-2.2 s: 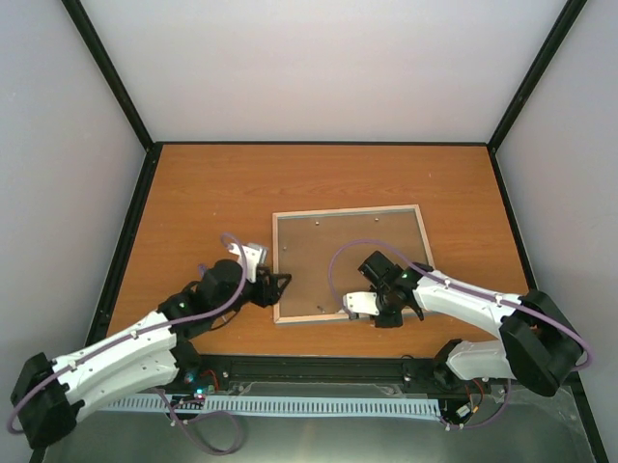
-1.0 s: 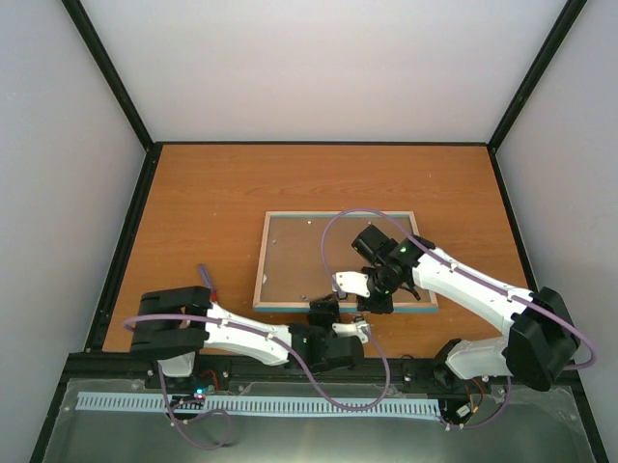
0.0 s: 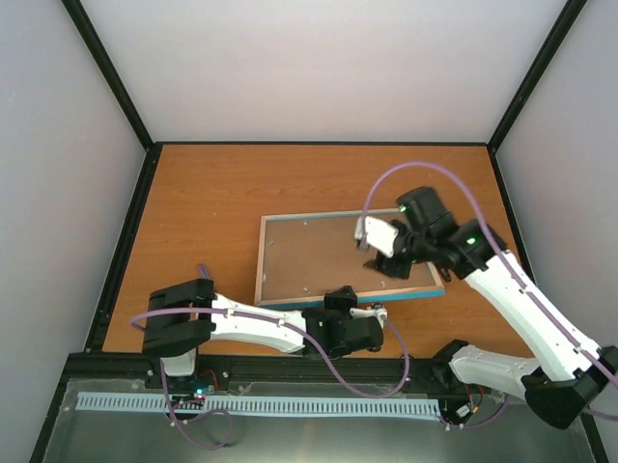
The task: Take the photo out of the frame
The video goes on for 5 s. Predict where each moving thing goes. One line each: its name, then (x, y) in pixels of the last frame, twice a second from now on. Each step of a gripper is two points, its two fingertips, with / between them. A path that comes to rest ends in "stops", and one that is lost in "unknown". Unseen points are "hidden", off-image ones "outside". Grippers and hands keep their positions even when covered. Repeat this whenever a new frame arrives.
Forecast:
blue picture frame: (345, 255) (348, 239) (336, 216) (313, 194) (327, 214) (341, 233) (346, 240) (349, 247) (351, 253) (360, 258) (406, 251)
hot-air balloon photo: hidden hidden hidden (315, 199) (321, 227) (327, 255) stops
cream mat border: hidden hidden hidden (314, 198) (322, 224) (330, 251) stops
brown backing board: (345, 255) (346, 238) (346, 225) hidden hidden (322, 258) stops
clear plastic sheet: hidden hidden hidden (316, 197) (332, 221) (348, 245) stops
robot's left gripper: (348, 286)/(348, 292) (355, 252)/(358, 260) (335, 201)/(341, 207) (301, 167)/(308, 169) (298, 184)/(304, 184) (303, 208)/(307, 206) (301, 217)/(305, 216) (302, 234)/(305, 232) (302, 237)/(305, 234) (299, 245)/(309, 239) (286, 237)/(300, 231)
robot's right gripper: (366, 265)/(372, 241) (430, 194)/(460, 172) (470, 166)/(515, 150) (449, 178)/(489, 160) (437, 203)/(473, 186) (430, 226)/(462, 212) (414, 243)/(438, 232) (402, 254)/(421, 248) (398, 256)/(410, 253) (404, 254)/(411, 253) (458, 234)/(464, 235)

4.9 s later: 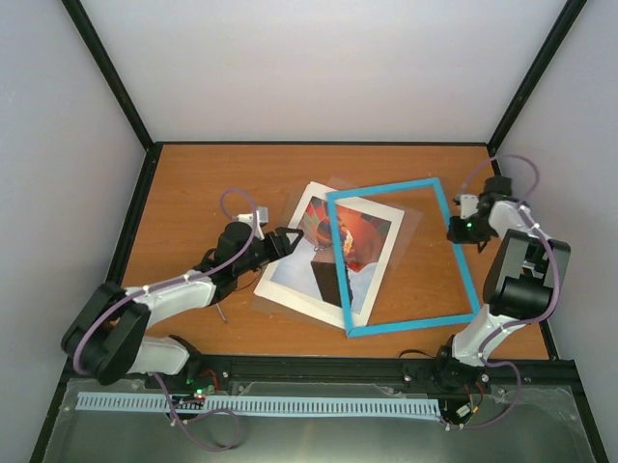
blue picture frame: (400, 255) (439, 231) (444, 225) stops
hot-air balloon photo: (327, 256) (327, 256) (327, 256) (327, 256) (327, 256) (327, 256) (331, 258) (338, 263) stops
cream mat border: (330, 252) (341, 245) (344, 242) (344, 242) (344, 242) (344, 242) (345, 244) stops
brown backing board: (322, 258) (322, 258) (322, 258) (322, 258) (322, 258) (322, 258) (325, 263) (331, 270) stops
clear plastic sheet: (350, 246) (361, 229) (369, 223) (369, 223) (369, 223) (369, 223) (367, 224) (362, 225) stops
robot's left gripper: (289, 239)/(302, 233) (273, 245)/(288, 240) (267, 248)/(284, 243) (256, 254)/(281, 248) (253, 245)/(275, 239) (260, 261)/(278, 256) (271, 285)/(283, 282) (271, 298)/(282, 295) (267, 307)/(281, 303) stops
robot's right gripper: (449, 237)/(455, 237) (488, 218)/(494, 218) (489, 219)/(498, 219) (485, 225)/(505, 224) (380, 248)/(393, 236) (347, 287)/(355, 273) (350, 290)/(357, 276) (352, 289)/(359, 275) (388, 321)/(388, 297) (401, 335)/(397, 307) (394, 332)/(389, 306)

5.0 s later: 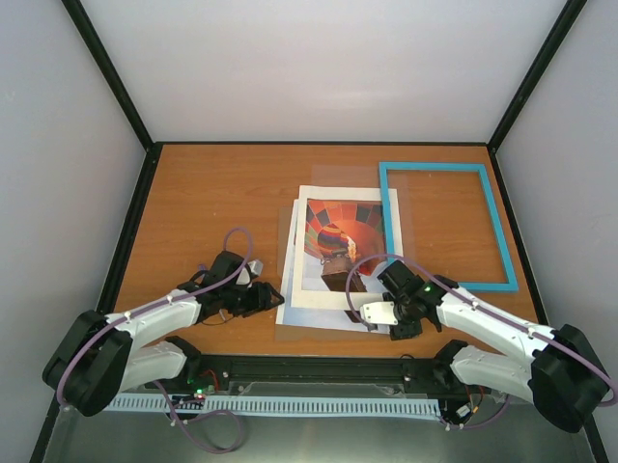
hot-air balloon photo: (340, 264) (340, 264) (339, 262) (339, 262) (339, 261) (338, 259) (338, 259) (338, 259) (338, 259) (338, 258) (324, 259)
robot's left gripper: (269, 305)/(283, 301) (269, 305)/(283, 300) (269, 305)/(283, 300) (268, 304)/(282, 299) (267, 313)/(280, 308) (267, 313)/(280, 308) (272, 307)/(284, 301) (274, 304)/(281, 300) (280, 303)/(285, 299) (283, 297)/(283, 297) (269, 300)/(269, 300)
robot's right gripper: (394, 332)/(389, 306) (395, 335)/(389, 309) (391, 329)/(387, 305) (389, 330)/(385, 306) (392, 329)/(388, 307) (389, 329)/(385, 308) (385, 329)/(382, 309) (385, 329)/(382, 308) (385, 329)/(382, 308) (385, 330)/(382, 306) (350, 300)/(352, 276)

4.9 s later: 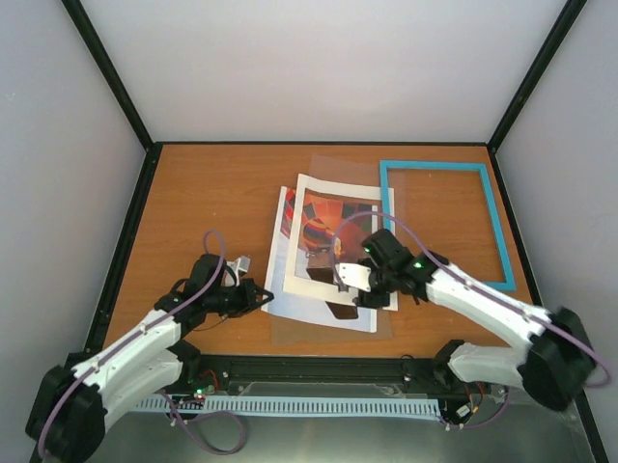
hot-air balloon photo: (325, 258) (316, 270) (317, 269) (316, 266) (279, 231) (246, 184) (251, 174) (328, 134) (346, 167) (326, 252) (321, 260)
cream mat border: (343, 241) (342, 244) (342, 244) (342, 244) (332, 229) (331, 235) stops
robot's left gripper: (272, 296)/(272, 296) (263, 317)/(269, 312) (270, 294)/(275, 290) (276, 281)/(276, 281) (246, 241)/(246, 241) (217, 188)/(217, 188) (257, 181)/(257, 181) (310, 110)/(310, 110) (302, 183)/(302, 183) (288, 264)/(288, 264) (285, 270)/(285, 270)
robot's right gripper: (355, 300)/(356, 275) (346, 299)/(349, 278) (345, 301)/(349, 280) (345, 302)/(348, 281) (347, 298)/(352, 275) (358, 274)/(369, 252) (388, 237)/(407, 223) (431, 199)/(451, 197) (430, 208)/(449, 204) (426, 213)/(444, 208) (422, 214)/(439, 210)

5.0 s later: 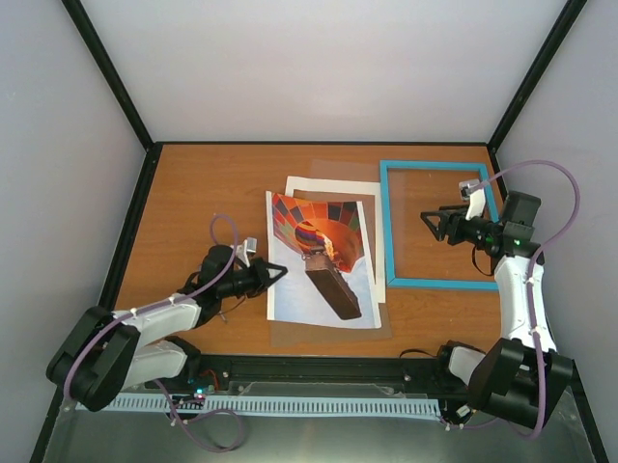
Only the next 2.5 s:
robot's left gripper: (286, 270)/(286, 270) (274, 280)/(277, 278) (260, 277)/(269, 272) (228, 221)/(255, 217) (199, 196)/(233, 187) (181, 203)/(216, 189)
robot's right gripper: (422, 214)/(439, 210) (420, 215)/(437, 210) (417, 217)/(434, 211) (418, 204)/(436, 198) (413, 194)/(448, 190) (427, 178)/(466, 177)

